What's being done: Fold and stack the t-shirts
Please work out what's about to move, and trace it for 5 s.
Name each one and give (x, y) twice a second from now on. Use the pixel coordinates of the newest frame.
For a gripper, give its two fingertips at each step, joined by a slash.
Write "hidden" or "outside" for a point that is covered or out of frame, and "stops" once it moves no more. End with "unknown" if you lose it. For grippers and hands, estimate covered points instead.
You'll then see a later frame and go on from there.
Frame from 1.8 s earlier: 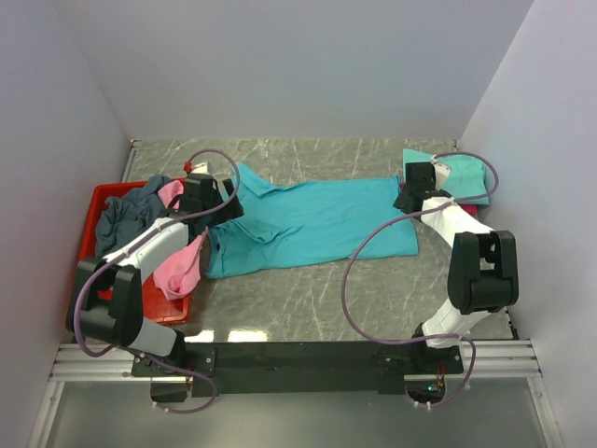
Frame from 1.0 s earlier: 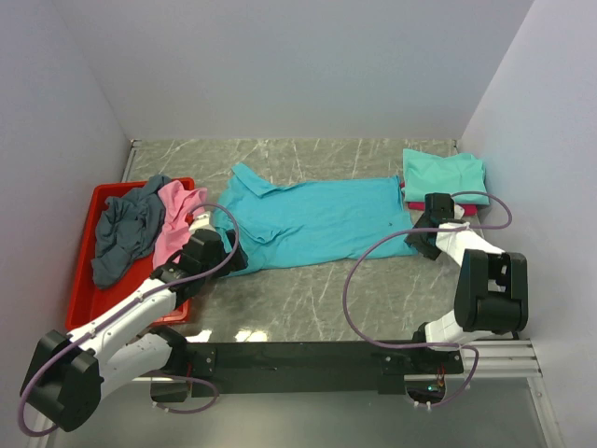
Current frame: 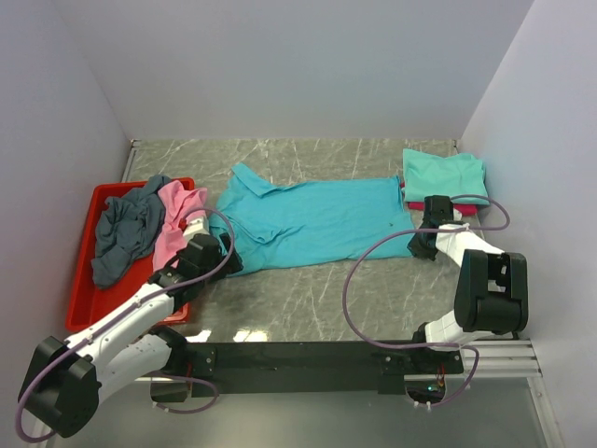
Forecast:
turquoise blue t-shirt: (307, 223) (310, 224) (313, 225) (316, 225) (316, 225) (316, 225) (317, 225) (320, 228) (321, 233) stops
robot's left gripper: (211, 269)/(239, 259) (211, 271)/(233, 263) (221, 277)/(237, 272) (219, 280)/(232, 274) (221, 282)/(233, 277) (226, 284)/(227, 284) (228, 281)/(228, 281) (231, 284)/(231, 284) (231, 293)/(232, 293) (218, 294)/(227, 293) (245, 282)/(253, 281)
robot's right gripper: (416, 254)/(416, 254) (424, 252)/(424, 252) (430, 245)/(430, 245) (433, 244)/(433, 244) (433, 244)/(433, 244) (433, 244)/(433, 244) (434, 243)/(434, 243) (440, 237)/(440, 237) stops

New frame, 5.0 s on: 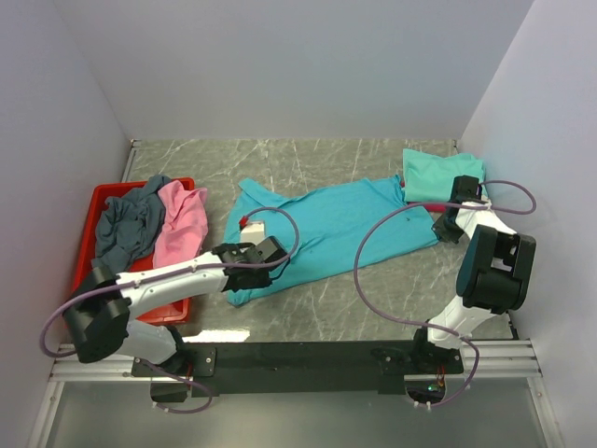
turquoise blue t-shirt: (321, 235) (320, 236) (311, 243) (311, 243) (311, 243) (311, 243) (311, 243) (312, 243) (312, 242) (313, 241) (315, 239)
robot's left gripper: (254, 279)/(262, 278) (265, 282)/(272, 281) (242, 297)/(248, 296) (256, 282)/(262, 282) (254, 269)/(269, 267) (232, 257)/(248, 250) (232, 254)/(248, 247) (230, 254)/(246, 247) (227, 253)/(243, 246) stops
robot's right gripper: (441, 239)/(441, 239) (441, 238)/(441, 238) (431, 242)/(431, 242) (400, 228)/(412, 233) (350, 241)/(361, 244) (284, 249)/(295, 248) (266, 259)/(277, 257) (273, 268)/(284, 264) (280, 263)/(280, 263) (275, 239)/(275, 239) (284, 227)/(284, 227)

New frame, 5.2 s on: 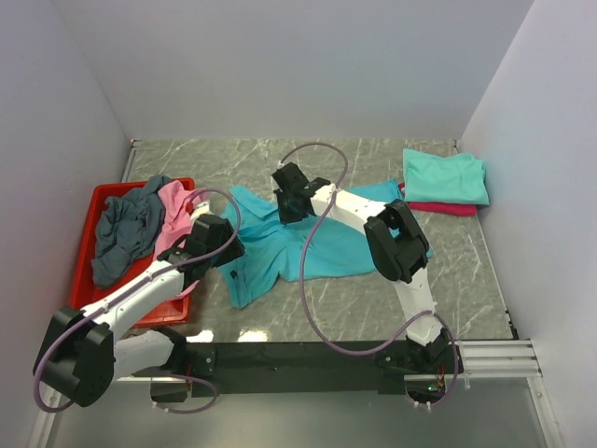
turquoise blue t-shirt: (316, 238) (316, 238) (317, 237) (318, 239) (318, 239) (317, 241) (314, 243) (314, 245) (314, 245) (311, 250) (306, 258)
robot's left gripper: (227, 253)/(243, 247) (241, 256)/(254, 250) (260, 265)/(273, 261) (243, 279)/(257, 275) (238, 280)/(252, 275) (261, 277)/(274, 274) (250, 289)/(263, 286) (239, 293)/(253, 289) (274, 256)/(286, 253) (274, 272)/(286, 271) (264, 284)/(275, 283)
robot's right gripper: (285, 222)/(285, 222) (286, 218)/(302, 217) (324, 227)/(341, 228) (357, 231)/(374, 235) (358, 227)/(375, 231) (358, 234)/(373, 238) (357, 238)/(372, 242) (358, 242)/(374, 246) (360, 232)/(377, 235) (359, 247)/(376, 250) (353, 264)/(371, 266)

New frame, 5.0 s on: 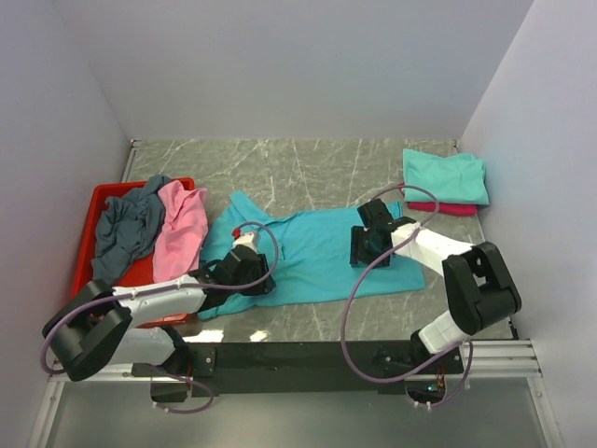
robot's left gripper: (263, 284)/(274, 284) (257, 267)/(282, 266) (241, 217)/(259, 210) (232, 200)/(248, 192) (226, 201)/(239, 194) (230, 197)/(239, 193) (236, 195)/(236, 195) (233, 202)/(233, 202) (230, 210)/(230, 210) (231, 201)/(242, 196) (230, 201)/(240, 197)
robot's right gripper: (352, 265)/(370, 267) (354, 278)/(372, 281) (342, 247)/(359, 250) (344, 257)/(361, 260) (345, 257)/(362, 260) (344, 257)/(361, 260) (344, 256)/(361, 259) (345, 249)/(362, 252) stops

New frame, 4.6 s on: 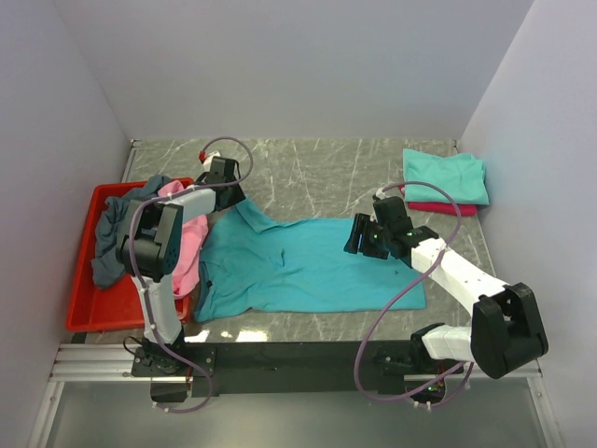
turquoise blue t-shirt: (303, 264) (303, 264) (303, 264) (303, 264) (303, 264) (303, 264) (303, 264) (303, 264) (305, 269) (307, 275) (308, 278)
robot's left gripper: (231, 202)/(240, 197) (230, 199)/(240, 196) (231, 199)/(235, 197) (233, 202)/(233, 202) (235, 200)/(235, 200) (237, 201)/(237, 201) (237, 202)/(237, 202) (232, 200)/(232, 200) (223, 220)/(223, 220) (220, 240)/(220, 240) (219, 258)/(219, 258)
robot's right gripper: (346, 248)/(362, 252) (345, 248)/(362, 251) (345, 248)/(361, 252) (354, 238)/(371, 242) (387, 213)/(404, 220) (399, 214)/(416, 221) (407, 218)/(407, 219) (408, 219)/(408, 219) (415, 224)/(415, 224) (419, 230)/(419, 230) (430, 237)/(430, 237)

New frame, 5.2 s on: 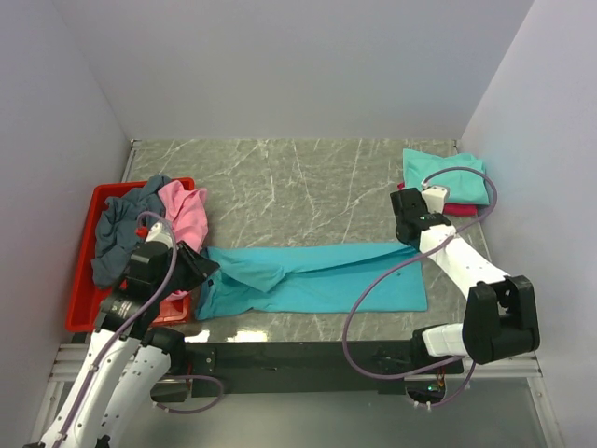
robot's left gripper: (213, 268)/(218, 264) (212, 265)/(230, 253) (235, 255)/(259, 244) (237, 256)/(262, 245) (239, 258)/(263, 247) (238, 258)/(263, 247) (238, 258)/(263, 247) (237, 258)/(263, 248) (237, 252)/(263, 243) (239, 247)/(265, 238) (239, 244)/(264, 234)
robot's right gripper: (429, 240)/(433, 241) (384, 226)/(404, 229) (285, 281)/(302, 275) (259, 293)/(275, 286) (262, 298)/(274, 293) (265, 293)/(271, 290) (273, 292)/(273, 292) (280, 303)/(280, 303) (279, 302)/(285, 299) (234, 307)/(241, 301) (229, 304)/(236, 297)

